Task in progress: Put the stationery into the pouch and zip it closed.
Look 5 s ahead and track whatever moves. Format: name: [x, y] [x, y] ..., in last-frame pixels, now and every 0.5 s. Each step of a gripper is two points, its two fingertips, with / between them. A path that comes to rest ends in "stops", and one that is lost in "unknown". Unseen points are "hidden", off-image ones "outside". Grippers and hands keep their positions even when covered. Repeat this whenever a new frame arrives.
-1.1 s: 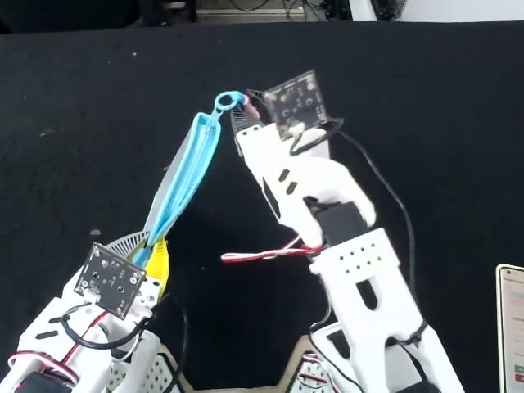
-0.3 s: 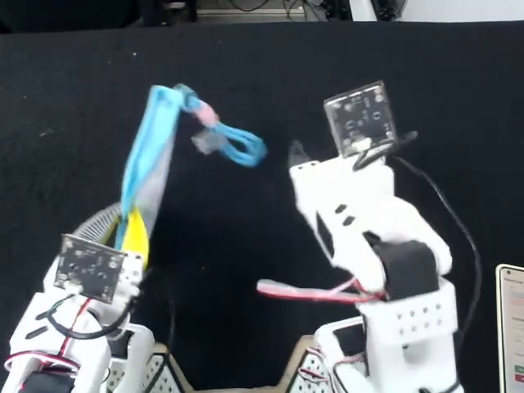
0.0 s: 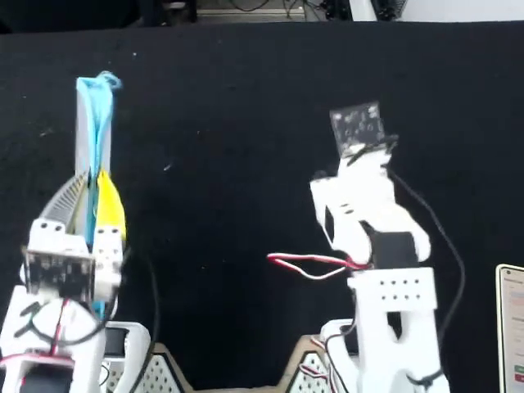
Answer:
translucent pouch with blue trim: [93, 187] [136, 185] [179, 184] [205, 183] stops
left gripper: [102, 170]/[88, 172] [155, 178]/[138, 175] [207, 186]/[189, 178] [206, 204]/[191, 195] [149, 231]/[140, 228] [137, 250]/[129, 248] [139, 261]/[130, 260] stops
right gripper: [319, 173]/[341, 170] [322, 190]/[339, 188] [326, 207]/[338, 206] [323, 216]/[334, 215] [315, 219]/[326, 217] [313, 228]/[324, 226] [321, 224]/[332, 222] [326, 245]/[337, 244] [326, 258]/[337, 256] [327, 264]/[337, 262] [327, 264]/[337, 262]

